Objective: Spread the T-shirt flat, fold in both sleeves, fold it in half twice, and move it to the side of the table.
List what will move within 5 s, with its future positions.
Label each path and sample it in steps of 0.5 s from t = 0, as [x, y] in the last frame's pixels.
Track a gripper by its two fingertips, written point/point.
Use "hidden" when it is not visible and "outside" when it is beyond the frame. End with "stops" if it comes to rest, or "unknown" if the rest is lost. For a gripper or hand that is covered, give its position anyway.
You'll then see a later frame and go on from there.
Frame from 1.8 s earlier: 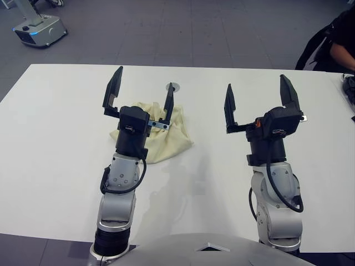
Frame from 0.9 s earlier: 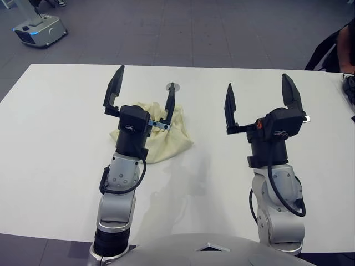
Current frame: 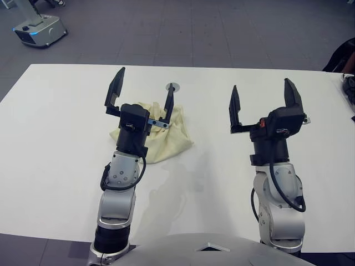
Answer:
pale yellow T-shirt: [154, 132] [154, 132] [154, 132] [166, 156] [178, 180] [188, 199] stops
left gripper: [124, 67]/[171, 83] [120, 83]/[156, 94] [105, 75]/[134, 90] [127, 102]/[150, 120] [149, 128]/[165, 150] [165, 145]/[178, 169] [155, 126]/[177, 142] [145, 110]/[174, 119] [138, 108]/[168, 115] [141, 108]/[171, 115] [144, 107]/[175, 115]
right gripper: [235, 85]/[286, 78] [231, 85]/[279, 79] [236, 78]/[282, 73] [234, 78]/[280, 73] [232, 77]/[278, 72] [228, 87]/[270, 79] [216, 137]/[241, 114] [208, 186]/[216, 151] [211, 210]/[210, 178] [209, 204]/[209, 181] [210, 193]/[210, 187]

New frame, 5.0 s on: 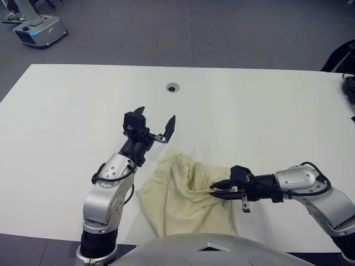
pale yellow T-shirt: [188, 199] [188, 199] [188, 200] [188, 200] [188, 200] [188, 200] [189, 200] [189, 201] [189, 201] [190, 182] [196, 135]
left gripper: [144, 107]/[175, 115] [164, 108]/[189, 132] [182, 130]/[189, 162] [190, 151]/[184, 181] [188, 159]/[182, 183] [183, 167]/[181, 180] [178, 177]/[178, 182] [175, 198]/[174, 203] [172, 219]/[170, 223] [176, 211]/[175, 215] [190, 157]/[189, 160]
right gripper: [210, 193]/[210, 187] [209, 191]/[209, 188] [205, 196]/[205, 193] [202, 202]/[202, 199] [201, 204]/[201, 201] [201, 205]/[200, 202] [202, 208]/[201, 205] [209, 218]/[208, 215] [216, 228]/[214, 225] [216, 214]/[215, 211] [213, 161]/[213, 157]

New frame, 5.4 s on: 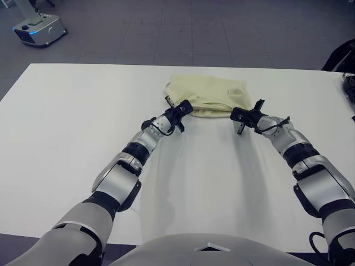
pale yellow T-shirt: [208, 96] [206, 130] [205, 163] [206, 171] [206, 172] [206, 172] [206, 172] [206, 172] [207, 175] [207, 178] [207, 178]
left gripper: [190, 108]/[189, 110] [176, 152]/[175, 155] [162, 197]/[160, 200] [164, 207]/[162, 217] [170, 188]/[169, 216] [166, 149]/[174, 180] [173, 140]/[182, 172] [179, 154]/[185, 187] [179, 168]/[182, 204] [179, 182]/[177, 220] [175, 193]/[170, 231]
right gripper: [232, 116]/[233, 113] [238, 161]/[238, 158] [245, 207]/[243, 203] [244, 219]/[241, 210] [237, 226]/[231, 200] [238, 199]/[235, 165] [232, 182]/[231, 150] [233, 196]/[229, 161] [234, 214]/[227, 175] [235, 232]/[225, 189] [237, 192]/[235, 157]

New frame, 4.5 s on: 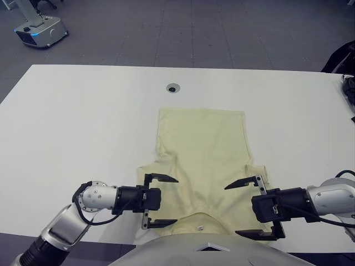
pale yellow T-shirt: [207, 178] [207, 178] [207, 178] [207, 178] [209, 178] [211, 177] [210, 176] [210, 176] [210, 176] [211, 174] [212, 171]
left gripper: [179, 182]/[177, 220] [175, 193]/[170, 231] [176, 170]/[177, 207] [173, 138]/[184, 169] [164, 130]/[177, 155] [163, 126]/[176, 150] [163, 117]/[179, 142] [149, 128]/[161, 156] [143, 145]/[151, 174] [140, 148]/[148, 177] [136, 149]/[145, 177]
right gripper: [235, 232]/[225, 189] [237, 192]/[235, 157] [247, 180]/[249, 149] [259, 189]/[259, 158] [272, 196]/[270, 165] [277, 190]/[279, 160] [257, 148]/[269, 119] [224, 114]/[243, 92] [216, 118]/[234, 98] [219, 118]/[236, 97] [222, 115]/[239, 94]

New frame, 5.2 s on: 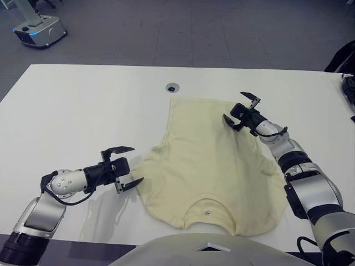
left gripper: [135, 149]/[144, 177] [130, 146]/[141, 175] [116, 137]/[123, 167] [138, 145]/[133, 172] [139, 146]/[130, 172] [133, 140]/[126, 168] [133, 144]/[125, 171] [135, 146]/[127, 173] [138, 148]/[130, 171] [137, 156]/[131, 171] [136, 165]/[132, 172]
right gripper: [224, 114]/[240, 93] [223, 115]/[240, 93] [230, 83]/[259, 62] [239, 83]/[272, 64] [232, 85]/[265, 66] [231, 88]/[263, 69] stops

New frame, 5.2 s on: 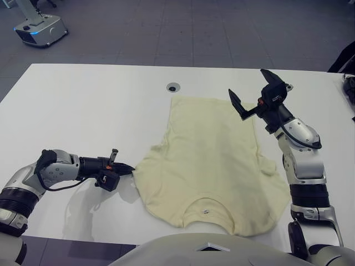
left gripper: [135, 169]/[133, 172] [141, 166]/[138, 169] [147, 164]/[144, 167] [154, 166]/[150, 169] [169, 166]/[165, 169] [181, 170]/[178, 173] [185, 170]/[182, 173] [187, 172]/[186, 175] [182, 154]/[178, 172] [170, 156]/[167, 185] [171, 160]/[167, 192]
right gripper: [229, 89]/[261, 69] [226, 90]/[258, 70] [224, 91]/[255, 71] [222, 92]/[253, 72] [221, 94]/[252, 74] [221, 94]/[252, 74] [219, 95]/[250, 75] stops

